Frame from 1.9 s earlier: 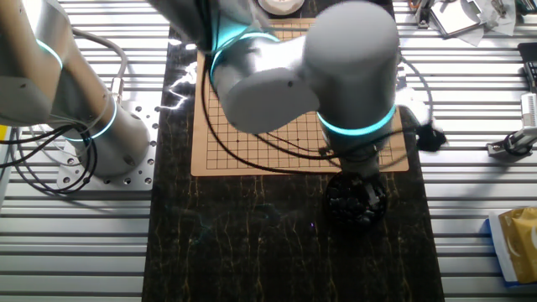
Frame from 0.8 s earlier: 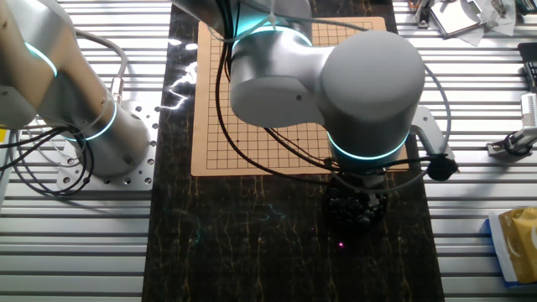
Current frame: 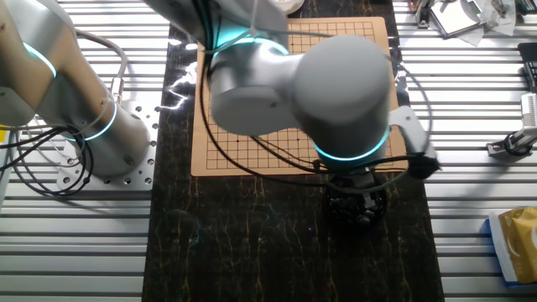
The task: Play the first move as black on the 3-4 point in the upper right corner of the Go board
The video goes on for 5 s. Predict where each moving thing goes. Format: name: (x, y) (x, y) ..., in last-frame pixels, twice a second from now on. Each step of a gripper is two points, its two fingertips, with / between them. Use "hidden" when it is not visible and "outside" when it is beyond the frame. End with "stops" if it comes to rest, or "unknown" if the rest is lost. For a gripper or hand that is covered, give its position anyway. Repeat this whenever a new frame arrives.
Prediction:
gripper: (358, 188)/(362, 196) (358, 188)/(362, 197) (357, 189)/(362, 197) (357, 189)/(361, 197) (357, 191)/(361, 199) (354, 192)/(358, 201) (354, 192)/(357, 200) (351, 198)/(353, 205) (352, 200)/(352, 200) (352, 192)/(355, 201) (355, 189)/(358, 198)

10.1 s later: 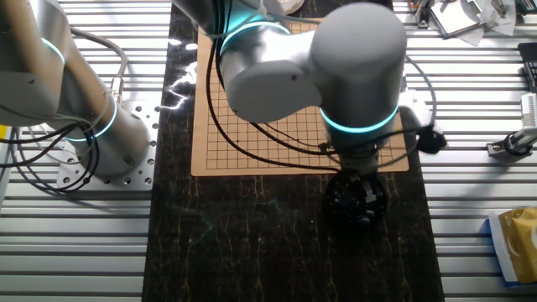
black Go stone: (355, 202) (360, 195) (368, 186) (377, 173) (386, 156) (391, 136) (394, 123) stops
gripper: (357, 193)/(358, 194) (363, 189)/(364, 190) (372, 180)/(373, 182) (376, 169)/(377, 170) (388, 148)/(388, 149) (392, 130)/(392, 132) (392, 121)/(393, 123) stops

